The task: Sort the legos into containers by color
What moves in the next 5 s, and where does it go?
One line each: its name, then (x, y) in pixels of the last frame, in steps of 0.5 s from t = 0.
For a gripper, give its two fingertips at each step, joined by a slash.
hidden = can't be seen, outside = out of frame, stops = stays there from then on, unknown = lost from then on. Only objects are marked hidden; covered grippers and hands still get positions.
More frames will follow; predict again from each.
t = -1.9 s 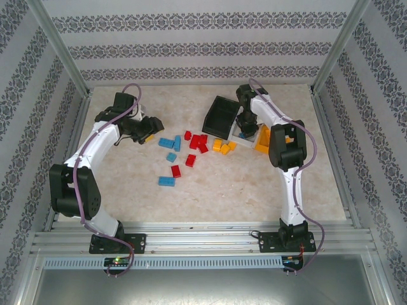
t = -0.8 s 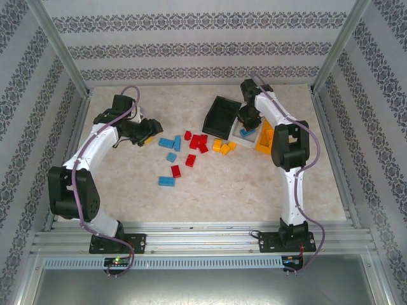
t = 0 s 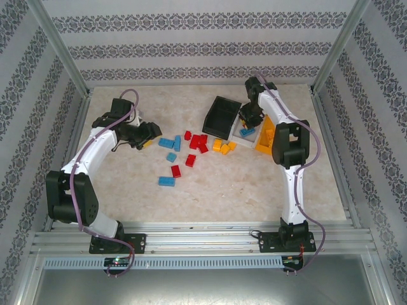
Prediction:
long blue lego brick: (247, 132) (247, 132) (247, 132) (248, 132) (247, 132) (247, 124) (231, 106) (219, 115) hidden (219, 115) (219, 115)
robot's left gripper: (151, 142)/(160, 135) (150, 142)/(158, 135) (148, 143)/(156, 136) (147, 144)/(156, 137) (147, 144)/(156, 138) (147, 144)/(156, 137) (147, 145)/(156, 138) (149, 157)/(161, 150) (151, 172)/(168, 170) (142, 173)/(160, 167) (141, 173)/(157, 167)
robot's right gripper: (244, 124)/(247, 127) (245, 127)/(247, 129) (246, 127)/(248, 130) (247, 129)/(247, 129) (246, 130)/(246, 130) (249, 124)/(250, 124) (229, 96)/(229, 96) (217, 102)/(223, 107) (195, 136)/(208, 139) (186, 158)/(202, 160) (189, 158)/(196, 159)

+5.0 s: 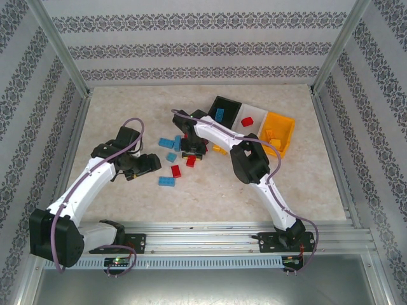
red lego brick: (191, 161) (213, 144) (234, 127) (246, 132) hidden hidden (246, 132) (244, 133) (243, 133) (243, 133) hidden
red lego brick: (176, 171) (177, 174) (179, 176) (178, 177) (178, 177) (179, 177) (214, 143) (244, 125) (253, 125) hidden hidden
robot's left gripper: (141, 173)/(157, 167) (166, 172)/(180, 168) (174, 166)/(187, 163) (173, 167)/(186, 165) (176, 173)/(188, 173) (177, 179)/(181, 179) (212, 135)/(216, 133) (244, 116)/(251, 110) (227, 119)/(238, 114) (162, 145)/(173, 139) (156, 143)/(167, 137)
robot's right gripper: (189, 158)/(196, 159) (210, 141)/(215, 142) (241, 120)/(246, 122) (236, 123)/(247, 127) (235, 144)/(247, 149) (239, 146)/(251, 151) (252, 161)/(263, 168) (255, 168)/(266, 177) (236, 156)/(249, 163) (219, 144)/(231, 148) (224, 149)/(232, 152)

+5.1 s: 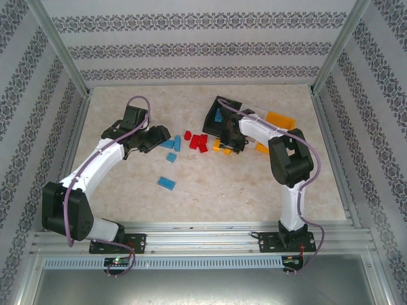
yellow lego brick: (228, 151) hidden hidden (275, 139) hidden (275, 139) (275, 139) hidden hidden hidden hidden
yellow lego brick: (217, 146) (217, 146) (217, 146) (216, 147) (213, 152) (223, 146) (259, 128) hidden hidden hidden hidden
robot's left gripper: (157, 143)/(167, 137) (175, 144)/(187, 140) (208, 147)/(219, 147) (210, 144)/(220, 146) (212, 149)/(216, 150) (216, 146)/(220, 147) (259, 120)/(263, 118) (267, 127)/(274, 119) (240, 118)/(252, 113) (170, 146)/(183, 140) (157, 141)/(169, 134)
robot's right gripper: (225, 149)/(232, 152) (244, 145)/(249, 147) (272, 132)/(281, 138) (272, 133)/(282, 140) (268, 141)/(278, 148) (270, 151)/(280, 159) (274, 155)/(284, 164) (274, 158)/(284, 168) (253, 156)/(265, 164) (227, 147)/(240, 153) (228, 146)/(239, 152)

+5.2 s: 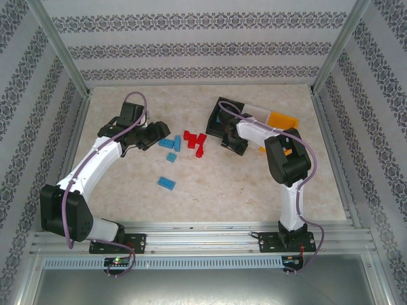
small yellow lego brick: hidden hidden hidden hidden (236, 147) (237, 147) (247, 141) (267, 140) (284, 144) hidden hidden
robot's left gripper: (156, 141)/(167, 133) (156, 144)/(167, 136) (157, 147)/(168, 139) (155, 148)/(167, 140) (155, 147)/(166, 139) (152, 152)/(163, 143) (152, 151)/(163, 142) (168, 156)/(180, 150) (173, 159)/(186, 157) (191, 155)/(204, 156) (203, 151)/(206, 151)
robot's right gripper: (230, 147)/(239, 152) (229, 156)/(236, 160) (230, 155)/(241, 161) (230, 154)/(241, 158) (231, 147)/(242, 151) (234, 144)/(242, 147) (237, 145)/(242, 147) (277, 126)/(282, 130) (275, 117)/(285, 124) (271, 137)/(281, 144) (274, 139)/(284, 147)

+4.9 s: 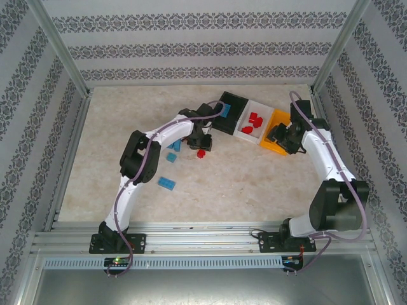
black bin: (228, 113) (232, 110) (236, 106) (235, 108) (228, 118) (221, 127) stops
white bin: (254, 121) (256, 120) (259, 119) (258, 122) (251, 132) (245, 142) stops
orange bin: (280, 132) (281, 133) (281, 134) (280, 138) (275, 147) (270, 157) stops
long blue lego brick: (225, 111) (228, 108) (231, 106) (231, 108) (225, 116) (219, 125) hidden (219, 125) stops
long blue lego brick: (167, 184) (167, 184) (167, 184) (167, 184) (167, 184) (167, 184) (167, 184) (167, 184) (168, 181) (170, 178) (174, 173)
red lego brick: (253, 118) (256, 117) (258, 116) (256, 120) (246, 132) (237, 145) stops
red lego brick: (247, 130) (248, 128) (250, 126) (249, 127) (245, 133) (241, 139) stops
red lego brick: (258, 123) (260, 122) (261, 121) (259, 126) (250, 138) (240, 150) (240, 150) hidden hidden (240, 150) (240, 150)
red lego brick: (201, 152) (215, 141) (230, 130) (239, 125) (242, 129) (244, 133) hidden (244, 133) stops
yellow lego brick: hidden hidden hidden (279, 148) (274, 158) (269, 168) (269, 168) hidden hidden (269, 168) (269, 168)
yellow lego brick: hidden hidden hidden (276, 136) (270, 144) (265, 153) (265, 153) hidden hidden (265, 153) (265, 153)
small yellow lego brick: hidden hidden hidden (284, 143) (279, 151) (275, 160) (275, 160) hidden hidden (275, 160) (275, 160)
robot's left gripper: (201, 150)/(206, 150) (206, 152)/(209, 151) (231, 127)/(233, 126) (239, 117)/(241, 115) (244, 125)/(247, 123) (238, 134)/(247, 129) (160, 154)/(172, 150) (130, 187)/(141, 176) (129, 191)/(139, 177) stops
robot's right gripper: (271, 139)/(282, 147) (286, 137)/(296, 145) (288, 136)/(295, 141) (290, 150)/(292, 151) (276, 164)/(283, 168) (277, 150)/(287, 156) (205, 146)/(216, 147) (169, 183)/(181, 177) (159, 190)/(169, 180) (165, 183)/(174, 174) (169, 176)/(178, 166)

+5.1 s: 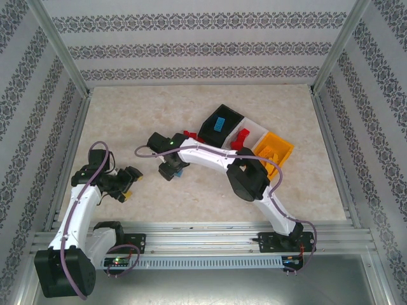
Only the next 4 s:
long blue lego brick: (174, 172) (171, 173) (171, 175) (171, 176) (175, 174) (208, 134) (213, 128) stops
robot's left gripper: (131, 192)/(141, 178) (132, 192)/(141, 179) (132, 191)/(141, 178) (132, 189)/(141, 176) (133, 189)/(142, 176) (145, 168)/(159, 160) (161, 154)/(176, 153) (168, 154)/(181, 156) (166, 156)/(177, 159)
robot's right gripper: (170, 174)/(179, 165) (171, 171)/(181, 163) (170, 173)/(180, 166) (167, 177)/(177, 169) (173, 176)/(178, 171) (204, 130)/(210, 130) (214, 119)/(225, 123) (222, 122)/(234, 126) (223, 128)/(235, 132)

